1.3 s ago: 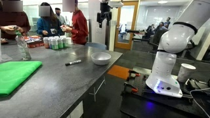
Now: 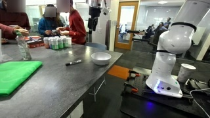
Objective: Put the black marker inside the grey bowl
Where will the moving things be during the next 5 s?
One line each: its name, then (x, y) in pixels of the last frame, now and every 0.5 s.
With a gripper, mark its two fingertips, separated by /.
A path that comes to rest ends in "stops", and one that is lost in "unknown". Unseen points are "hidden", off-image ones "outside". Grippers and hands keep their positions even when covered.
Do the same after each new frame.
gripper: (93, 31)/(90, 33) (94, 37)/(94, 42) (93, 37)/(94, 41) (80, 36)/(82, 40) (71, 43)/(76, 46) (74, 49)/(78, 52) (74, 54)/(79, 57) (78, 60)/(81, 63) (78, 60)/(81, 62) (78, 59)/(81, 62) (79, 61)/(80, 63)

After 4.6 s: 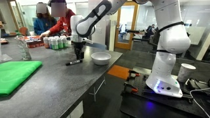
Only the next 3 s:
black marker: (73, 63) (73, 61) (73, 57) (81, 47) (92, 47) (100, 56) (101, 60)
gripper: (78, 59)/(81, 62) (79, 61)/(80, 62) (78, 55)/(79, 56) (87, 47)/(88, 48) (97, 47)/(98, 47) (103, 48)/(105, 49) (101, 45)/(107, 47)

